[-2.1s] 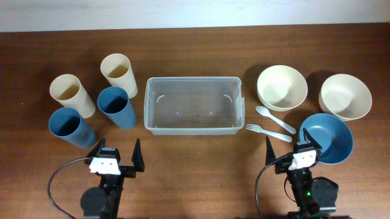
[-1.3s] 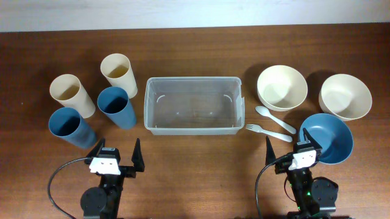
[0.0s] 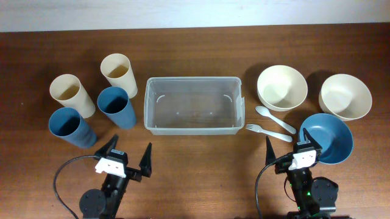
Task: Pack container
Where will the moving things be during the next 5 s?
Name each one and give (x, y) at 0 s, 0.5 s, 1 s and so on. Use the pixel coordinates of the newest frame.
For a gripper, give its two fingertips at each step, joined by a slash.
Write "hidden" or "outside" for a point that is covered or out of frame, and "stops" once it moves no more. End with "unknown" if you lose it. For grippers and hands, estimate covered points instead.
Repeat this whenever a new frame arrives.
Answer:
robot's left gripper: (118, 135)/(149, 143) (134, 134)/(163, 153) (136, 136)/(165, 160) (117, 115)/(150, 122) (121, 114)/(152, 115) (106, 105)/(138, 104) (110, 105)/(138, 104) (117, 106)/(136, 105) (124, 111)/(138, 111) (127, 111)/(127, 111) (130, 115)/(131, 115)

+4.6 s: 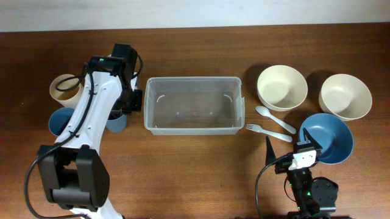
blue cup: (113, 109) (119, 108) (130, 99) (146, 80) (159, 90) stops
robot's left gripper: (127, 111)/(127, 111) (132, 112)/(132, 112) (147, 93)/(147, 93) (165, 82)/(165, 82) (172, 89)/(172, 90) (173, 91)/(173, 91) (173, 91)/(173, 91) (167, 91)/(182, 93) (166, 80)/(184, 83) (151, 70)/(171, 73) (87, 122)/(113, 117)

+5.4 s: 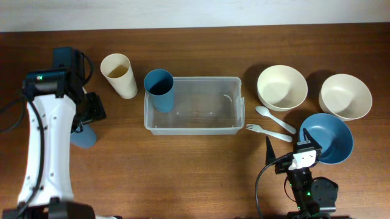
blue cup: (73, 128) (73, 128) (73, 128) (78, 125) (84, 123) (90, 108) (110, 62) (130, 52) hidden hidden (157, 80)
robot's left gripper: (70, 126)/(96, 117) (72, 119)/(96, 112) (75, 125)/(95, 120) (87, 127)/(87, 127) (96, 128)/(96, 128) (106, 105)/(106, 105) (121, 75)/(121, 75) (155, 57)/(155, 57) (155, 74)/(155, 74) (170, 79)/(170, 79) (168, 79)/(168, 79)

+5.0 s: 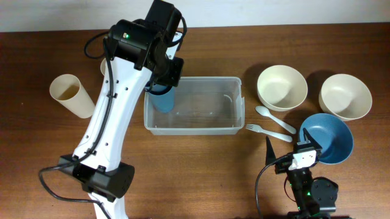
robot's left gripper: (168, 79)/(168, 79) (169, 82)/(169, 82) (161, 78)/(178, 82) (145, 72)/(165, 75) (84, 68)/(123, 67) (45, 83)/(82, 74) (59, 78)/(92, 74) (69, 90)/(99, 87) (82, 97)/(96, 95) (89, 96)/(89, 96) (78, 90)/(78, 90)

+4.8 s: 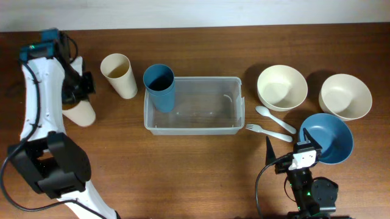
cream cup: (74, 106) (62, 85) (136, 80) (144, 99) (151, 113) (155, 113) stops
robot's left gripper: (86, 98)/(86, 98) (78, 76)/(79, 76) (157, 93)/(158, 93) (174, 110)/(174, 110) (164, 117)/(165, 117) (168, 117)/(168, 117) (171, 116)/(171, 116) (161, 111)/(181, 120) (160, 112)/(180, 121) (160, 103)/(180, 113) (150, 76)/(176, 86)

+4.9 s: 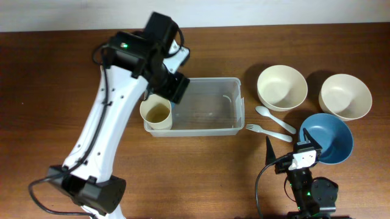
cream cup: hidden (119, 76) (119, 76) (119, 76) (121, 77) (120, 77) (120, 77) (120, 77) (119, 78) (115, 67) (112, 52)
robot's left gripper: (158, 84)/(182, 94) (87, 62)/(117, 60) (99, 69)/(124, 70) (104, 76)/(128, 78) (114, 82)/(135, 82) (115, 81)/(136, 80) (86, 71)/(108, 63) (89, 77)/(109, 69) (105, 83)/(111, 80) (109, 84)/(110, 84) (99, 61)/(101, 61)

